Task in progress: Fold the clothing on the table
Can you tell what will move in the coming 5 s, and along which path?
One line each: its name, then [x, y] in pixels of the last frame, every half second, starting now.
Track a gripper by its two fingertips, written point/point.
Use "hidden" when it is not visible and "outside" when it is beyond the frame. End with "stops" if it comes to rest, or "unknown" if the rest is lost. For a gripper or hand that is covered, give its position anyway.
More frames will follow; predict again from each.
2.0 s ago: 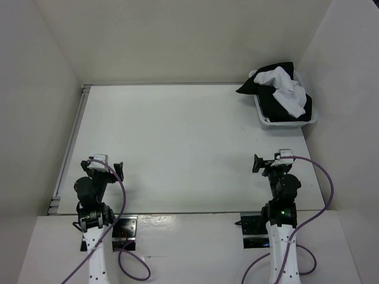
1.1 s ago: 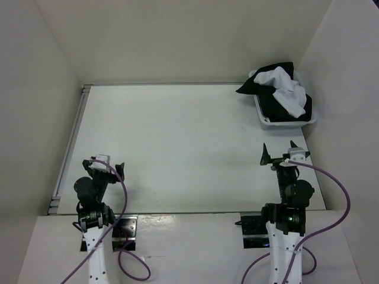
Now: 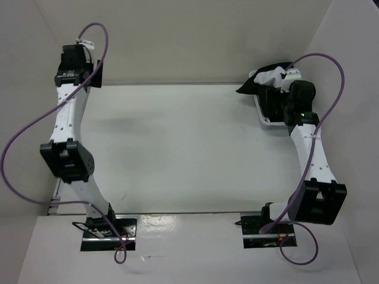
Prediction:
white garment: [285, 89] [285, 89] [285, 89] [284, 87] [288, 81] [285, 83] [277, 74] [227, 109] [190, 158] [183, 166] [182, 168]
robot's left gripper: [72, 78]/[95, 81] [90, 68]/[111, 71] [99, 68]/[120, 72] [90, 58]/[114, 63] [94, 58]/[118, 64] [94, 58]/[118, 64] [91, 58]/[116, 64] [85, 63]/[111, 68] [105, 121]/[125, 128] [122, 134]/[137, 139] [130, 138]/[143, 143]
robot's right gripper: [271, 104]/[293, 102] [284, 90]/[305, 91] [277, 96]/[296, 97] [282, 98]/[283, 98] [291, 85]/[291, 85] [290, 80]/[291, 80] [279, 64]/[279, 64] [214, 96]/[214, 96] [201, 151]/[209, 137] [200, 152]/[208, 140] [181, 165]/[185, 154]

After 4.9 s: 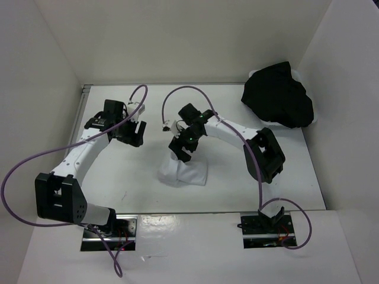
white garment: [182, 168] [182, 168] [187, 144] [190, 137] [192, 134] [192, 134] [193, 134] [194, 131] [183, 109] [170, 128] [169, 135]
robot's left gripper: [129, 137]/[143, 143] [133, 140]/[145, 145] [137, 142]/[148, 146] [140, 140]/[150, 144] [145, 141]/[154, 145] [165, 140]/[171, 142] [169, 146]/[171, 147] [173, 136]/[173, 136] [181, 88]/[181, 88] [168, 121]/[168, 121] [130, 127]/[145, 132]
robot's right gripper: [181, 162]/[186, 150] [185, 160]/[185, 160] [196, 122]/[196, 122] [194, 102]/[194, 102] [222, 125]/[234, 114] [225, 127]/[238, 115] [224, 128]/[236, 116] [224, 131]/[236, 118] [224, 131]/[236, 119] [224, 132]/[236, 119] [214, 132]/[226, 119]

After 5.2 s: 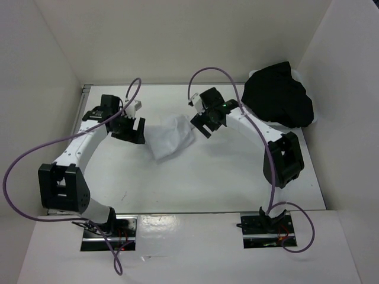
white garment: [169, 136] [169, 136] [169, 136] [169, 136] [169, 136] [169, 135] [167, 129] [183, 121] [189, 122] stops
robot's left gripper: [129, 138]/[144, 142] [96, 145]/[111, 141] [93, 147]/[106, 142] [92, 146]/[106, 141] [92, 146]/[106, 141] [92, 146]/[106, 141] [92, 145]/[106, 141] [123, 144]/[135, 145] [140, 134]/[149, 133] [153, 121]/[158, 120] [157, 117]/[162, 117]
robot's right gripper: [206, 134]/[217, 121] [171, 154]/[175, 136] [163, 165]/[163, 145] [166, 170]/[164, 152] [163, 160]/[163, 149] [161, 150]/[161, 150] [168, 111]/[168, 111] [196, 99]/[196, 99] [204, 104]/[204, 104] [204, 107]/[204, 107] [203, 111]/[203, 111]

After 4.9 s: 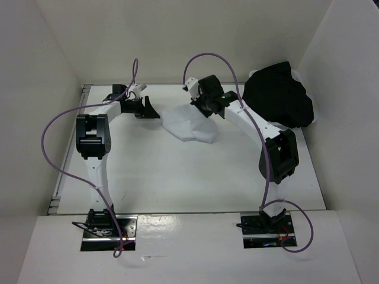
white garment: [189, 124] [190, 124] [188, 120] [182, 116] [149, 116] [156, 125] [170, 129] [184, 133] [183, 147] [180, 146] [176, 146]
robot's left gripper: [155, 117]/[160, 117] [164, 116]/[167, 117] [165, 116]/[165, 116] [159, 95]/[159, 95] [155, 80]/[155, 80] [146, 86]/[146, 86] [185, 85]/[185, 85] [176, 95]/[176, 95] [156, 136]/[156, 136] [144, 134]/[144, 134] [144, 135]/[144, 135]
robot's right gripper: [203, 110]/[203, 110] [203, 112]/[203, 112] [203, 111]/[203, 111] [204, 101]/[204, 101] [206, 91]/[206, 91] [200, 106]/[212, 90] [225, 112]/[239, 100] [223, 113]/[236, 102] [199, 129]/[208, 117] [175, 154]/[179, 138] [173, 165]/[175, 149]

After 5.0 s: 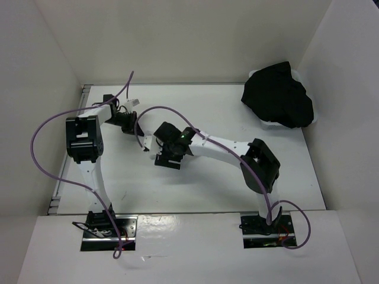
white garment: [176, 146] [176, 146] [176, 146] [176, 146] [176, 146] [176, 145] [176, 140] [176, 134] [176, 115] [171, 122] [175, 135]
robot's left gripper: [144, 135]/[144, 135] [143, 135]/[143, 135] [143, 135]/[143, 135] [143, 135]/[143, 135] [143, 135]/[143, 135] [143, 135]/[143, 135] [143, 135]/[143, 135] [148, 120]/[148, 120] [146, 91]/[146, 91] [132, 99]/[132, 99] [138, 117]/[138, 117]
robot's right gripper: [173, 165]/[175, 149] [175, 172]/[177, 156] [176, 168]/[178, 153] [176, 164]/[178, 151] [176, 161]/[178, 153] [177, 156]/[177, 156] [187, 115]/[187, 115] [193, 111]/[193, 111] [201, 86]/[201, 86] [215, 92]/[215, 92] [216, 111]/[216, 111]

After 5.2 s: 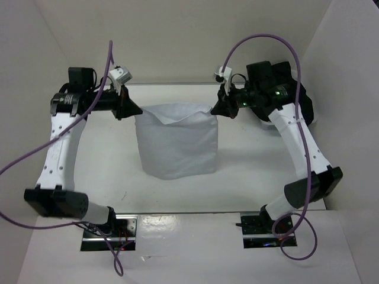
white garment: [177, 140] [180, 136] [182, 133] stops
robot's left gripper: [142, 111]/[142, 111] [151, 95]/[151, 95] [143, 89]/[156, 92] [146, 125]/[160, 124] [149, 127]/[163, 128] [157, 134]/[170, 135] [157, 139]/[170, 139] stops
robot's right gripper: [212, 112]/[212, 112] [212, 102]/[212, 102] [224, 86]/[237, 81] [191, 115]/[203, 105] [195, 119]/[208, 110] [196, 122]/[208, 113] [193, 113]/[207, 105] [192, 111]/[205, 105] [191, 115]/[202, 110] [194, 112]/[206, 107] [197, 112]/[209, 108]

